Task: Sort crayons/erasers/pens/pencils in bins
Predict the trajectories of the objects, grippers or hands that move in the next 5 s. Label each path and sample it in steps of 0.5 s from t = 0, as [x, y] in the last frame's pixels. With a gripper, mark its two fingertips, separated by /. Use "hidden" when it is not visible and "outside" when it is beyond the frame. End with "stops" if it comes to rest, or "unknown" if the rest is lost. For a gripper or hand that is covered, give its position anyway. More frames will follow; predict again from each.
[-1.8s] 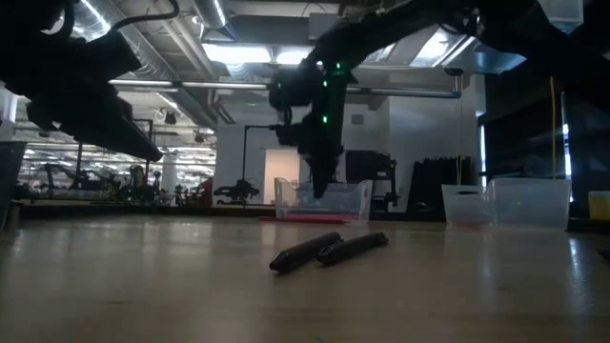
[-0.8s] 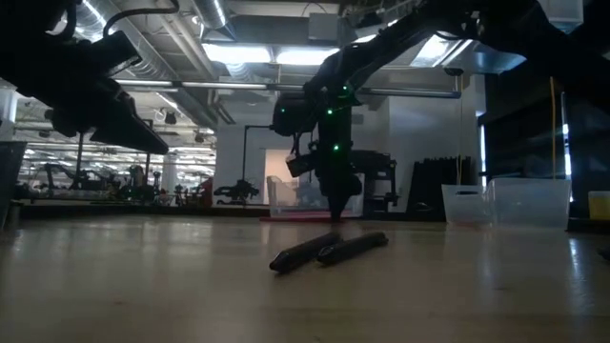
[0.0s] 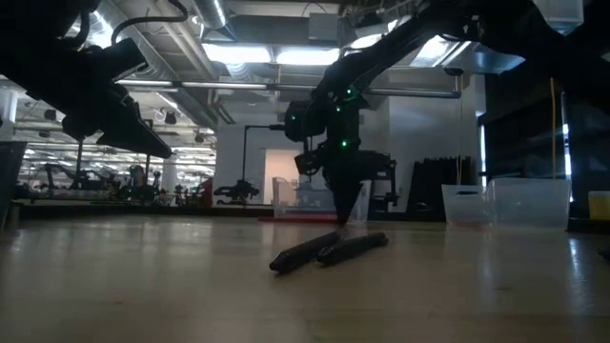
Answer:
clear plastic bin: [321, 200] [321, 200] [321, 200] [321, 200] [321, 200] [321, 200] [326, 200] [331, 200] [335, 200] stops
robot's left gripper: [171, 153]/[171, 155] [169, 157]/[169, 158] [203, 151]/[204, 151] [220, 161]/[223, 162] [216, 189]/[219, 190] [225, 173]/[230, 174] [208, 187]/[213, 188] stops
robot's right gripper: [342, 224]/[341, 223] [316, 210]/[316, 207] [285, 202]/[286, 199] [270, 199]/[272, 197] [251, 176]/[253, 174] [251, 196]/[251, 192] [256, 210]/[253, 202] [264, 220]/[260, 214] [260, 196]/[257, 193] [273, 212]/[270, 210] [274, 226]/[272, 226]

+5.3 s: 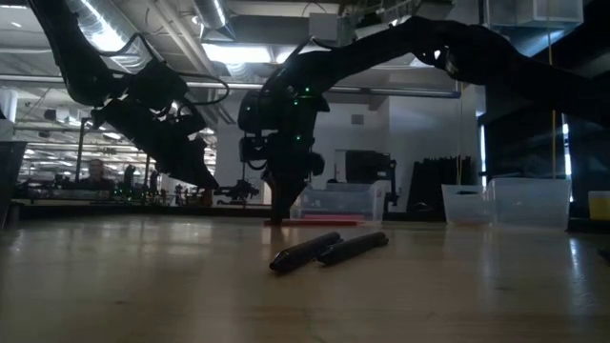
red pencil: [311, 223] [310, 224] [306, 223] [309, 223] [313, 224] [318, 220] [331, 218] [347, 223] [354, 226] [354, 226] [347, 224]
robot's left gripper: [212, 188]/[217, 188] [212, 186]/[217, 187] [211, 187]/[216, 188] [212, 187]/[217, 187] [226, 174]/[230, 175] [234, 165]/[237, 165] [228, 151]/[232, 152] [227, 154]/[230, 155] [222, 155]/[226, 156] stops
robot's right gripper: [277, 227]/[277, 227] [272, 184]/[272, 184] [290, 153]/[290, 153] [316, 213]/[314, 214] [324, 226]/[323, 226] [324, 225]/[324, 225] [343, 213]/[343, 213] [366, 223]/[366, 223] [370, 242]/[371, 242] stops

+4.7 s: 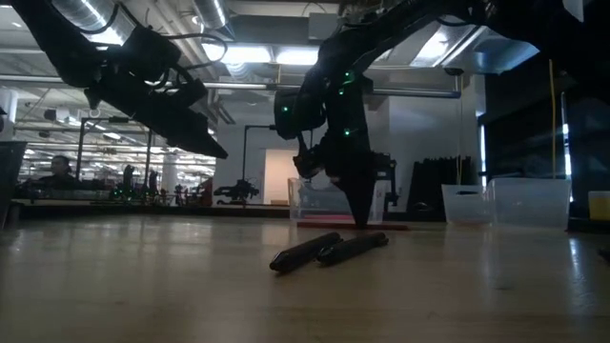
red pencil: [354, 226] [343, 223] [324, 156] [328, 184] [333, 211] [334, 216] stops
black pen: [607, 254] [607, 254] [607, 254] [607, 254] [607, 254] [607, 254] [607, 254] [607, 254] [607, 254] [595, 259] [565, 271]
robot's left gripper: [222, 155]/[226, 157] [220, 157]/[225, 159] [218, 159]/[222, 161] [217, 161]/[221, 163] [235, 147]/[236, 147] [275, 117]/[274, 112] [363, 132]/[374, 117] [529, 195]/[592, 179] [596, 237]/outside [595, 283]/outside [547, 290]/outside
robot's right gripper: [366, 245]/[366, 245] [353, 225]/[353, 225] [328, 157]/[327, 157] [342, 177]/[342, 175] [339, 135]/[341, 136] [361, 126]/[366, 126] [440, 126]/[445, 126] [450, 92]/[456, 93] [469, 106]/[474, 108] [486, 117]/[490, 120] [484, 110]/[488, 114]

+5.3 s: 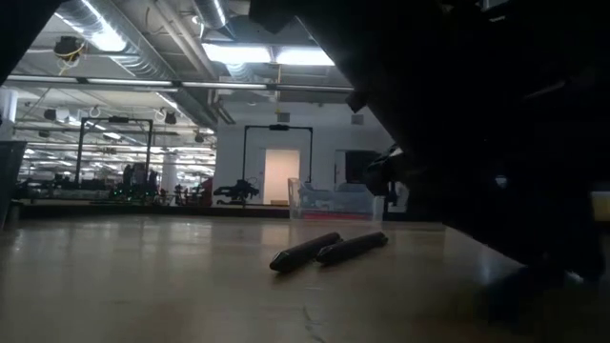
black pen: [305, 252] [305, 252] [305, 252] [288, 250] [266, 249] stops
black pen: [547, 278] [460, 257] [387, 232] [245, 148] [65, 57] hidden hidden hidden hidden hidden hidden
robot's left gripper: [526, 280]/[579, 296] [514, 292]/[544, 301] [470, 224]/[478, 225] [331, 198]/[335, 200] [137, 71]/[139, 71] outside outside outside outside [5, 153]/[28, 149] outside
robot's right gripper: [484, 110]/[488, 113] [481, 106]/[485, 110] [505, 100]/[495, 107] [521, 139]/[508, 147] [522, 193]/[507, 195] [522, 197]/[507, 199] [520, 194]/[505, 196] [521, 194]/[506, 196] [509, 179]/[495, 183] [509, 175]/[494, 180] [508, 174]/[493, 178]

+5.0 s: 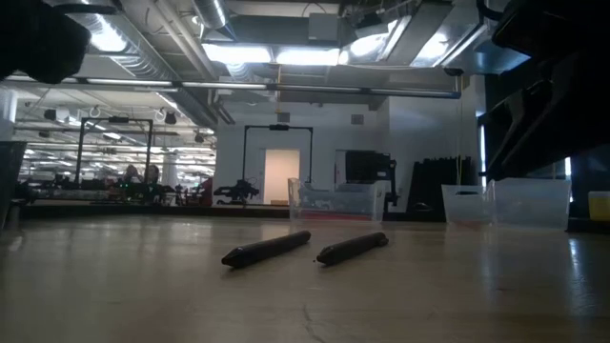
robot's right gripper: [508, 174]/[493, 178] [507, 173]/[491, 177] [507, 173]/[491, 177] [505, 173]/[490, 177] [511, 182]/[495, 184] [513, 186]/[497, 188] [526, 190]/[508, 192] [524, 187]/[507, 191] [521, 182]/[504, 186] [520, 145]/[496, 154] [473, 80]/[433, 103]

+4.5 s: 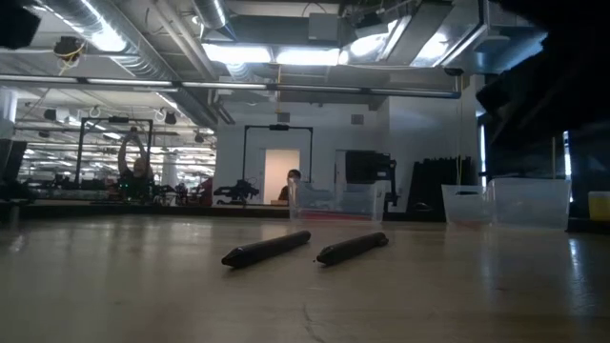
black pen: [266, 249] [266, 249] [266, 249] [266, 249] [236, 246] [210, 243] [192, 241] stops
black pen: [353, 248] [353, 248] [353, 248] [343, 246] [302, 242] [172, 166] [50, 91] hidden hidden hidden hidden
robot's left gripper: outside outside outside/[6, 71] [111, 46]/[116, 31] [113, 48]/[117, 41] [98, 48]/[100, 44] [113, 21]/[112, 11] [121, 14]/[120, 5] stops
robot's right gripper: [520, 145]/[496, 154] [473, 80]/[433, 103] [377, 179]/[337, 179] [360, 244]/[336, 238] [365, 271]/[353, 269] [216, 148]/[212, 149] [38, 92]/[41, 90] outside outside outside outside/[13, 79]

